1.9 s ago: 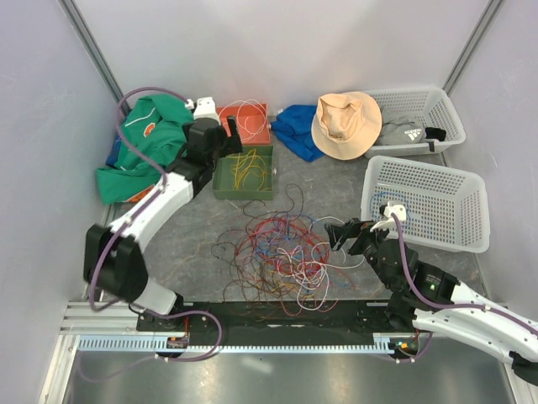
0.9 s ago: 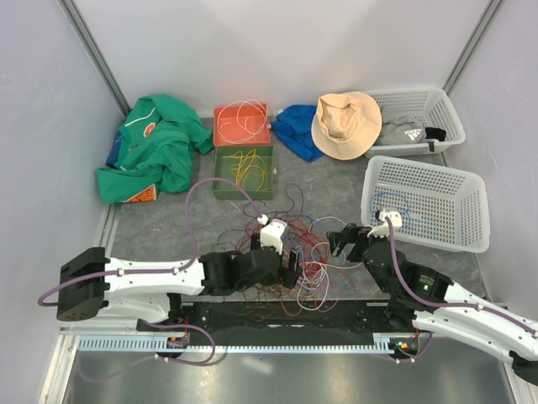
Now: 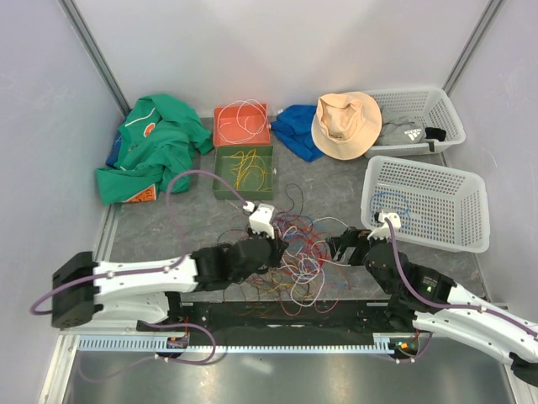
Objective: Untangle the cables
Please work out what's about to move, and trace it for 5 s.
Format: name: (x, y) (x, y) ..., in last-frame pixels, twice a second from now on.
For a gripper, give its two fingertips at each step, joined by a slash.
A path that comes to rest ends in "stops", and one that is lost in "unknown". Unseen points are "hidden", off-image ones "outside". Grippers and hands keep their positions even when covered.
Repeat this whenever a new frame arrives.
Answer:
long white cable: (299, 264) (293, 257) (293, 257) (295, 244) (300, 230) (302, 226) (302, 227) (298, 224) (266, 189) (282, 183) (288, 171)
robot's left gripper: (287, 243)/(287, 243) (279, 228)/(279, 228) (281, 231)/(281, 231) (274, 229)/(283, 235) (236, 219)/(266, 228) (262, 215)/(284, 234) (309, 209)/(330, 233) (307, 203)/(307, 203) (275, 132)/(275, 132) (301, 134)/(301, 134) (301, 134)/(301, 134)
robot's right gripper: (328, 238)/(353, 238) (309, 225)/(330, 216) (287, 224)/(304, 213) (294, 205)/(294, 205) (328, 166)/(328, 166) (331, 155)/(331, 155) (322, 162)/(322, 162) (324, 172)/(337, 168) (330, 192)/(357, 184) (292, 212)/(313, 196) (295, 197)/(305, 192)

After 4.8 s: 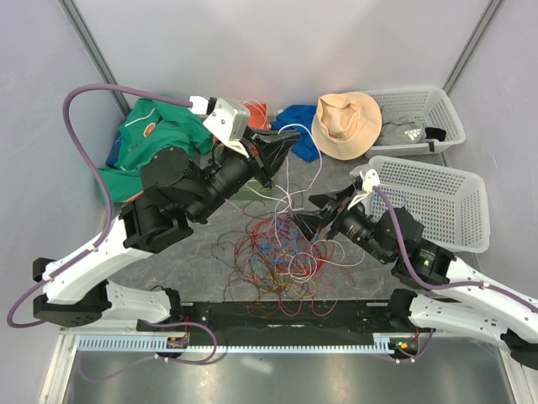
long white cable: (291, 180) (285, 160) (280, 140) (279, 129) (284, 152) (253, 150) (263, 143) (261, 90) (253, 85) (250, 105) (250, 113)
robot's left gripper: (299, 133)/(299, 133) (304, 137)/(304, 137) (292, 104)/(292, 104) (247, 53)/(247, 53) (270, 89)/(270, 89) (237, 81)/(237, 81) (249, 72)/(249, 72) (246, 20)/(246, 20) (239, 19)/(239, 19) (242, 44)/(242, 44) (231, 73)/(231, 73)
robot's right gripper: (290, 211)/(310, 196) (288, 196)/(298, 193) (292, 214)/(313, 211) (305, 235)/(332, 233) (312, 215)/(338, 213) (290, 247)/(313, 237) (293, 249)/(295, 248) (305, 231)/(305, 231) (309, 233)/(309, 233) stops

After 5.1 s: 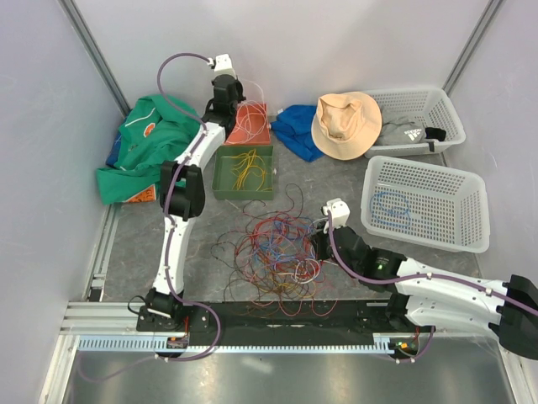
blue cable: (281, 244) (281, 243) (283, 235) (298, 212) (294, 211) (292, 210) (286, 209) (284, 210) (286, 214) (337, 186) (403, 160)
short white cable: (304, 269) (304, 269) (304, 268) (298, 266) (301, 263) (303, 263) (301, 261) (299, 261) (298, 262) (304, 257) (310, 254)
robot's left gripper: (233, 86)/(235, 85) (216, 97)/(240, 89) (216, 104)/(242, 97) (271, 174)/(286, 184) (306, 212)/(313, 235) (324, 215)/(324, 215) (300, 155)/(300, 155) (308, 167)/(308, 167) (303, 170)/(303, 170) (247, 204)/(271, 206) (246, 221)/(267, 220)
robot's right gripper: (311, 236)/(311, 236) (308, 237)/(308, 237) (308, 205)/(308, 205) (314, 153)/(314, 153) (305, 162)/(305, 162) (305, 165)/(305, 165) (348, 194)/(371, 184) (303, 206)/(322, 192) (290, 202)/(290, 202) (375, 116)/(375, 116) (470, 81)/(470, 81)

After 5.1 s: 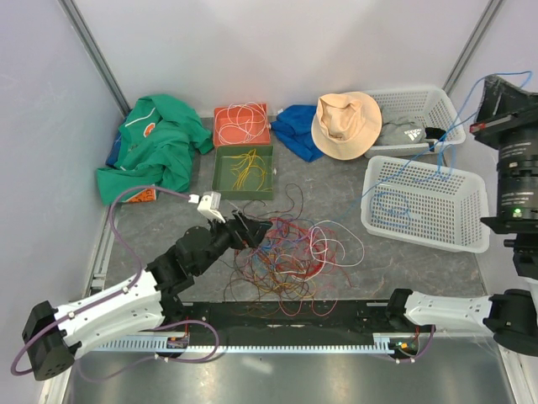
blue cable: (420, 156) (416, 147) (383, 151) (362, 162) (336, 174) (323, 183) (361, 181) (371, 175) (388, 176) (394, 192) (401, 203)
short white cable: (311, 254) (311, 254) (309, 255) (309, 259) (308, 265) (306, 269) stops
robot's left gripper: (250, 221)/(270, 221) (292, 207)/(307, 221) (324, 195)/(341, 225) (331, 199)/(331, 199) (290, 115)/(290, 115) (317, 135)/(317, 135) (371, 142)/(371, 142) (396, 156)/(396, 156) (399, 148)/(399, 148) (394, 170)/(406, 176) (380, 175)/(401, 187)
robot's right gripper: (492, 75)/(492, 75) (472, 56)/(472, 56) (428, 73)/(428, 73) (437, 80)/(437, 80) (411, 147)/(411, 147) (359, 169)/(359, 169) (418, 150)/(418, 150) (416, 161)/(416, 161) (424, 160)/(424, 160) (409, 170)/(427, 190) (411, 156)/(431, 180)

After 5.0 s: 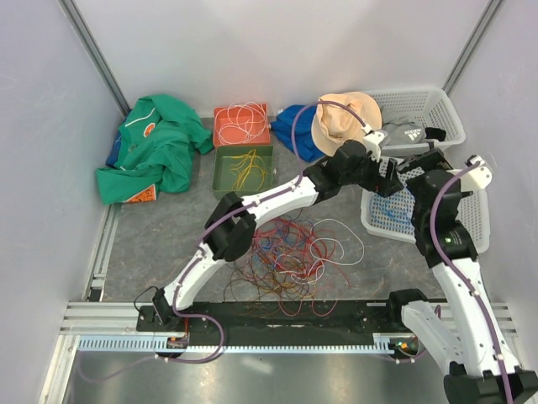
short white cable: (303, 269) (303, 269) (303, 269) (303, 269) (299, 265) (288, 250) (280, 241) (279, 246) (278, 249) (268, 251) (264, 253)
red cable: (281, 249) (281, 249) (281, 249) (281, 249) (281, 246) (282, 237) (282, 231) (282, 235) (281, 238) (278, 242) (276, 243)
robot's left gripper: (380, 175)/(401, 187) (295, 170)/(322, 177) (244, 229)/(266, 230) (235, 244)/(257, 243) (233, 250)/(255, 248) (231, 249)/(252, 247) (235, 212)/(254, 222) (263, 221)/(276, 241) (283, 227)/(287, 234) (267, 238)/(267, 238) (262, 241)/(262, 241)
robot's right gripper: (411, 156)/(431, 180) (358, 183)/(378, 194) (314, 228)/(337, 226) (300, 264)/(322, 254) (304, 268)/(323, 261) (288, 239)/(288, 239) (268, 200)/(268, 200) (267, 207)/(267, 207) (263, 216)/(263, 216) (281, 212)/(307, 201) (290, 227)/(304, 218)

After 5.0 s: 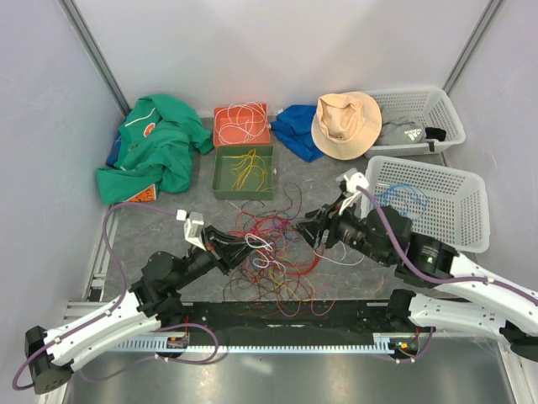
short white cable: (264, 253) (268, 252) (270, 252) (287, 230) (310, 174) (319, 167) (289, 166) (298, 194) (286, 183) (272, 204) (265, 160)
robot's left gripper: (261, 241)/(261, 241) (268, 241)/(268, 241) (268, 241)/(268, 241) (238, 237)/(258, 239) (230, 230)/(250, 233) (254, 203)/(269, 223) (277, 198)/(287, 230) (283, 198)/(295, 235) (306, 200)/(316, 220) (296, 187)/(296, 187) (266, 128)/(266, 128)
robot's right gripper: (292, 224)/(306, 215) (275, 247)/(284, 235) (277, 244)/(277, 244) (311, 186)/(311, 186) (325, 151)/(325, 151) (313, 143)/(313, 143) (301, 156)/(301, 156) (299, 164)/(299, 164) (295, 170)/(295, 170) (297, 183)/(313, 172) (306, 196)/(336, 184)

